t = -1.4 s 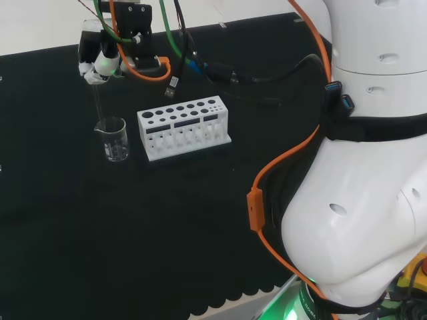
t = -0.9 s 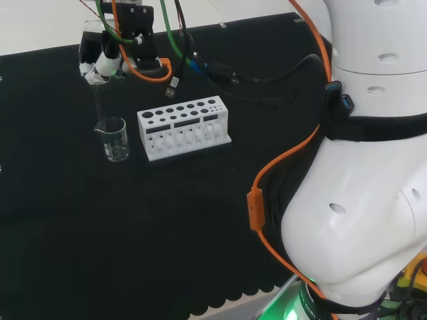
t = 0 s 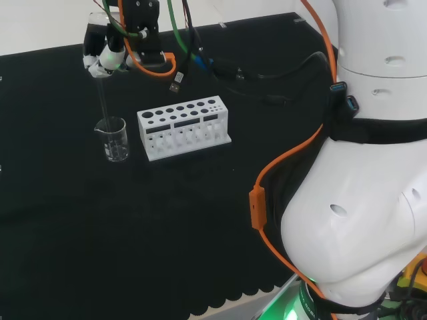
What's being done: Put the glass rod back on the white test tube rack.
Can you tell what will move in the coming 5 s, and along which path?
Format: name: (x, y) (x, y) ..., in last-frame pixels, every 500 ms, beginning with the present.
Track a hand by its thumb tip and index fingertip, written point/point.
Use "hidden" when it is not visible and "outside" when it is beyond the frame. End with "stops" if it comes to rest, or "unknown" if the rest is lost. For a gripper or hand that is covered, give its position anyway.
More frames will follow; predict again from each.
clear glass rod: (103, 105) (106, 96) (109, 88) (112, 79) (123, 65) (137, 54) (165, 40) (175, 57) (183, 60) (185, 62) (185, 66)
five-fingered robot hand: (95, 72)/(89, 64) (98, 63)/(92, 54) (101, 53)/(96, 45) (105, 44)/(99, 35) (116, 29)/(111, 19) (133, 17)/(128, 8) (164, 5)/(161, 0) (175, 19)/(172, 10) (182, 24)/(178, 15) (184, 26)/(180, 18) (183, 31)/(179, 22)

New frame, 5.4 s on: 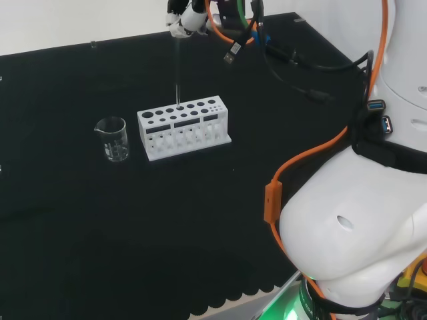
clear glass rod: (177, 67) (175, 73) (177, 72) (180, 74) (182, 76) (184, 78) (185, 76) (186, 74) (185, 75) (184, 82) (182, 88)
five-fingered robot hand: (175, 32)/(171, 23) (174, 37)/(170, 28) (178, 38)/(174, 29) (180, 40)/(176, 31) (181, 42)/(177, 32) (183, 44)/(179, 35) (183, 44)/(179, 35) (183, 43)/(179, 33) (183, 43)/(179, 34) (182, 49)/(178, 40) (180, 55)/(175, 47)

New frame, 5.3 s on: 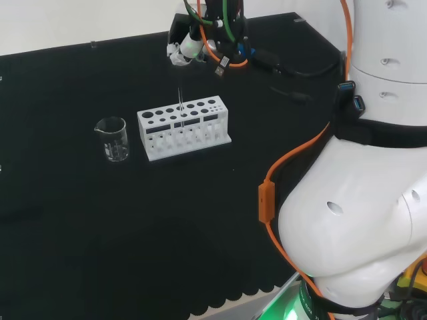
clear glass rod: (180, 93) (178, 99) (179, 101) stops
five-fingered robot hand: (177, 60)/(172, 51) (171, 67)/(166, 59) (171, 70)/(167, 62) (177, 71)/(173, 63) (179, 72)/(175, 63) (177, 72)/(172, 63) (174, 73)/(169, 64) (177, 70)/(172, 61) (178, 71)/(170, 58) (178, 72)/(164, 50) (176, 69)/(164, 44)

